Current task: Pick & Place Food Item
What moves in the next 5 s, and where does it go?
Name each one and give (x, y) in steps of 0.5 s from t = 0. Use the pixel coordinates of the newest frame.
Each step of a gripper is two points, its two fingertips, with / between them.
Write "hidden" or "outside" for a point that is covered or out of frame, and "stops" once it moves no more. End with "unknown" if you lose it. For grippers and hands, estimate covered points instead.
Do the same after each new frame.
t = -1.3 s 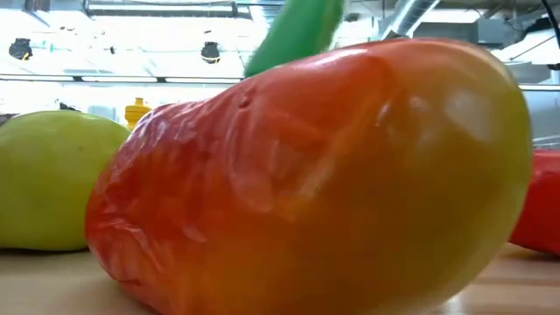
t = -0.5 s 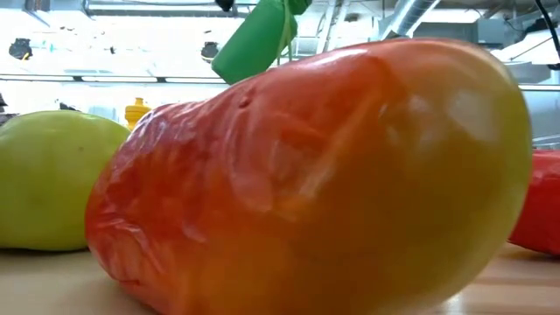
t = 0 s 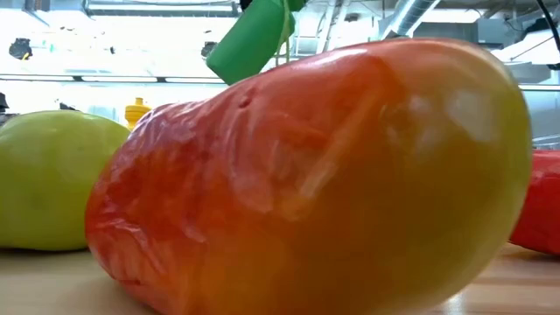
green bottle: (255, 33) (254, 32) (254, 31) (251, 29) (227, 18) (197, 52) (195, 76) (194, 97) (191, 103) (193, 114) (194, 116)
robot's left gripper: outside outside (301, 5)/outside outside outside (208, 27)/(218, 20) (209, 63)/(224, 63) (198, 76)/(215, 76) (195, 74)/(211, 74) (201, 86)/(217, 87) (201, 85)/(217, 85)

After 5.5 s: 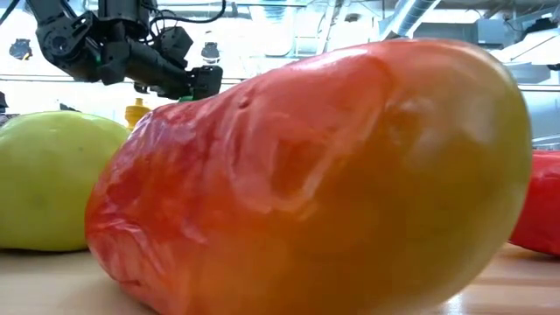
robot's left gripper: (199, 93)/(216, 94) (190, 105)/(207, 106) (193, 118)/(210, 118) (191, 118)/(212, 119) (193, 92)/(213, 91) (181, 15)/outside outside outside outside outside outside
robot's right gripper: outside outside outside outside outside outside (303, 39)/(301, 59) (275, 150)/(279, 153) (277, 165)/(280, 166) (293, 186)/(294, 188) (282, 187)/(283, 188)

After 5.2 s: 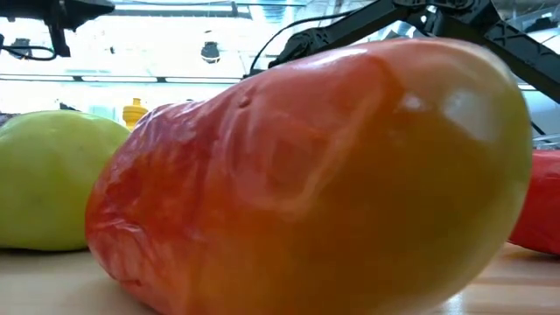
robot's right gripper: (287, 191)/(288, 192) (289, 194)/(289, 194) (278, 173)/(278, 174) (283, 158)/(283, 158) (286, 140)/(286, 140) (278, 158)/(283, 161) (293, 186)/(299, 187) (296, 193)/(296, 194) (296, 191)/(296, 191) (294, 169)/(294, 169) (310, 119)/(310, 119)

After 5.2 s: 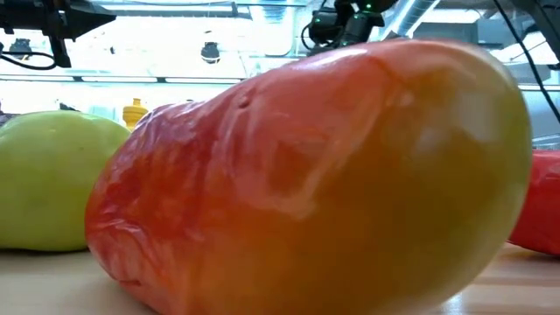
robot's right gripper: (324, 115)/(324, 115) (298, 106)/(308, 113) (282, 155)/(307, 159) (281, 170)/(306, 173) (286, 172)/(298, 174) (292, 113)/(301, 119) (324, 128)/(333, 135) (329, 157)/(339, 163) (326, 163)/(335, 170) (322, 166)/(335, 176) (310, 118)/(323, 132)

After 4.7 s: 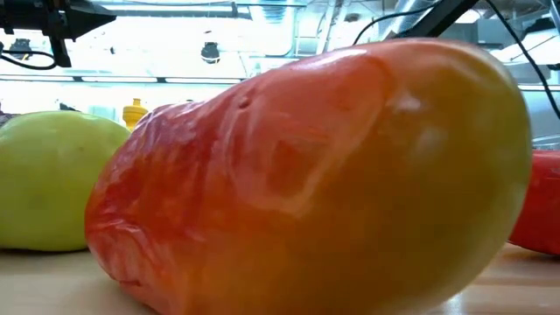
robot's right gripper: (323, 160)/(339, 170) (309, 84)/(321, 101) (382, 78)/(400, 107) (380, 193)/(410, 205) (377, 202)/(379, 203) (352, 138)/(352, 138) (320, 98)/(320, 98) (342, 118)/(342, 118) (350, 157)/(350, 157) (352, 157)/(352, 157) (353, 167)/(353, 167)

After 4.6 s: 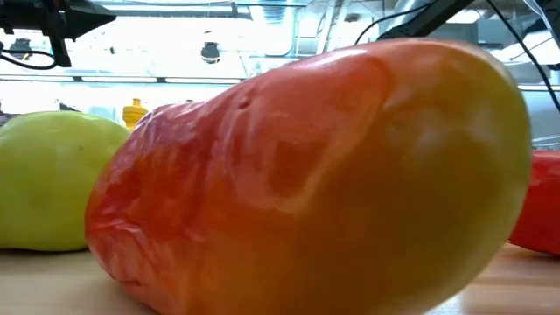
robot's left gripper: (116, 12)/(116, 12) (116, 12)/(116, 12) (116, 12)/(116, 12) (114, 4)/(114, 4) outside outside outside (244, 52)/(248, 42) (235, 134)/(238, 127) (209, 162)/(222, 161) (185, 182)/(202, 186)
robot's right gripper: (354, 158)/(354, 158) (352, 167)/(354, 167) (331, 137)/(343, 144) (308, 29)/(316, 46) outside outside outside outside outside outside outside

